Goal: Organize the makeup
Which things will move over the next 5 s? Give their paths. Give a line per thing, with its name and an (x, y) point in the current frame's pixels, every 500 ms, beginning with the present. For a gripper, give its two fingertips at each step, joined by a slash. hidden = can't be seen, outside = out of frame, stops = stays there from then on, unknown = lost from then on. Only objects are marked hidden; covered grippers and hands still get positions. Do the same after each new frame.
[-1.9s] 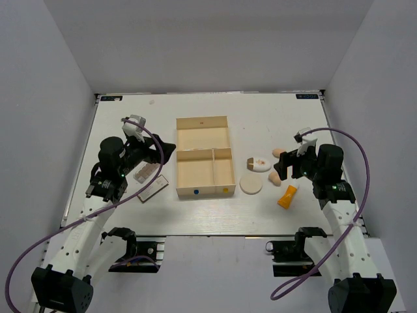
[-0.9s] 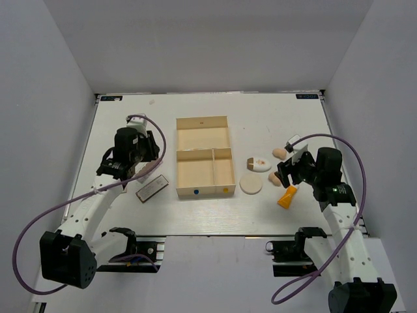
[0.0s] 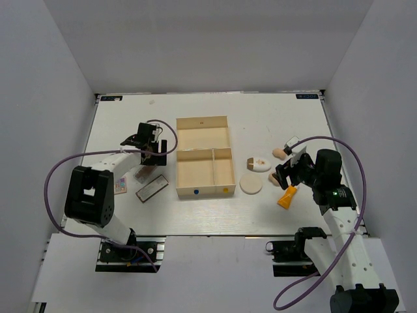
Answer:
brown eyeshadow palette: (148, 170) (148, 170) (149, 171) (148, 173) (147, 173) (148, 174) (147, 175) (144, 160) (150, 149) (169, 134) (183, 130)
robot's left gripper: (142, 162)/(161, 163) (143, 163)/(162, 165) (149, 160)/(163, 162) (146, 161)/(160, 162) (142, 163)/(161, 164) (144, 164)/(161, 165) (145, 163)/(158, 164) (135, 150)/(149, 150) (143, 138)/(157, 137) (159, 118)/(172, 118) (174, 119)/(185, 118)

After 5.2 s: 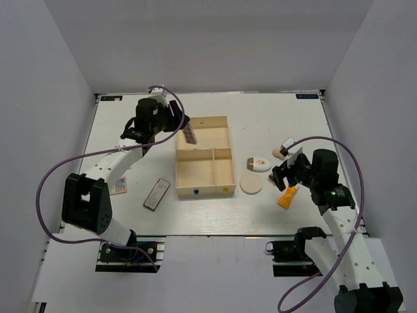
brown eyeshadow palette: (188, 130) (196, 137) (208, 143) stops
robot's left gripper: (178, 120)/(189, 118) (175, 125)/(190, 123) (169, 127)/(183, 126) (153, 156)/(164, 156) (148, 180)/(164, 174) (143, 197)/(163, 191) (146, 204)/(167, 199) (144, 200)/(165, 197) (147, 189)/(168, 187) (144, 190)/(165, 189) (143, 192)/(164, 192)

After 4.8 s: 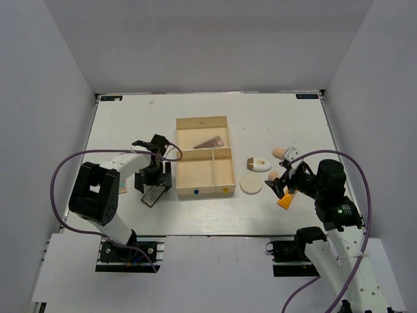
long dark-edged makeup case: (156, 192) (154, 192) (156, 192) (157, 192) (158, 190) (158, 174) (176, 140) (186, 135) (193, 133) (190, 140) (190, 140)
robot's left gripper: (144, 191)/(165, 191) (143, 192)/(164, 192) (144, 192)/(164, 192) (151, 194)/(170, 192) (151, 193)/(166, 191) (150, 174)/(164, 171) (172, 134)/(185, 130) (185, 124)/(197, 120) (184, 126)/(200, 121) (158, 140)/(177, 134) (123, 181)/(142, 168)

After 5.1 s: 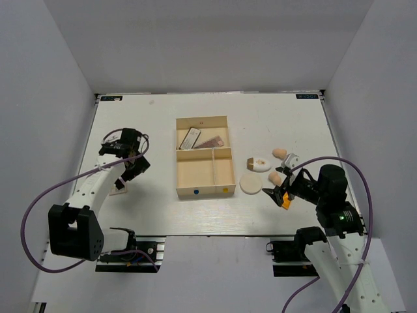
colorful square eyeshadow palette: (118, 186) (118, 186) (118, 185) (117, 182) (120, 176) (148, 139) (188, 122) (192, 128) (197, 137) stops
robot's left gripper: (123, 185)/(141, 171) (119, 193)/(132, 177) (118, 193)/(126, 175) (115, 190)/(121, 172) (118, 185)/(124, 169) (146, 142)/(156, 132) (186, 123)/(198, 120) (185, 133)/(199, 130) (185, 127)/(201, 124) (180, 132)/(196, 132) (180, 129)/(195, 130)
robot's right gripper: (262, 188)/(275, 169) (263, 188)/(276, 169) (263, 188)/(275, 169) (262, 188)/(275, 169) (262, 188)/(274, 169) (262, 186)/(275, 168) (263, 183)/(276, 167) (264, 179)/(279, 164) (264, 177)/(278, 165) (259, 168)/(269, 153) (255, 170)/(263, 156)

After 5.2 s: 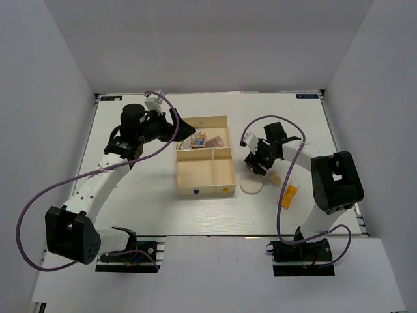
white bottle with brown cap: (257, 164) (255, 161) (233, 156) (204, 165) (200, 174) stops
robot's left gripper: (180, 128)/(195, 129) (178, 128)/(194, 129) (162, 121)/(180, 122) (145, 120)/(165, 119) (148, 121)/(168, 121) (151, 122)/(171, 122) (158, 124)/(176, 125) (160, 124)/(178, 125) stops
robot's right gripper: (255, 171)/(262, 159) (253, 168)/(259, 157) (231, 157)/(235, 142) (201, 174)/(201, 159) (201, 176)/(202, 160) (207, 165)/(210, 146) (250, 170)/(260, 152) (280, 174)/(286, 169) (287, 190)/(299, 178) (292, 196)/(294, 178) (292, 203)/(285, 186)

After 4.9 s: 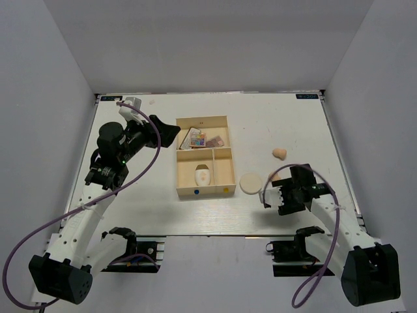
orange tube with white cap: hidden hidden hidden (248, 170) (210, 170) (198, 175) (192, 184) stops
round beige powder puff: (251, 183) (251, 183) (251, 183) (251, 183) (251, 183) (251, 183) (251, 183) (251, 183) (251, 183) (252, 178) (255, 155)
robot's left gripper: (161, 124)/(179, 127) (161, 124)/(179, 126) (160, 124)/(178, 126) (153, 122)/(173, 124) (148, 121)/(168, 121) (147, 121)/(167, 121) (156, 122)/(175, 124) (173, 131)/(188, 133) stops
robot's right gripper: (292, 203)/(288, 185) (291, 195)/(283, 181) (279, 191)/(278, 188) (244, 171)/(244, 167) (205, 172)/(205, 169) (197, 177)/(195, 165) (218, 144)/(221, 136) (252, 154)/(258, 149) (252, 179)/(260, 173) (254, 177)/(254, 176) (256, 143)/(256, 143)

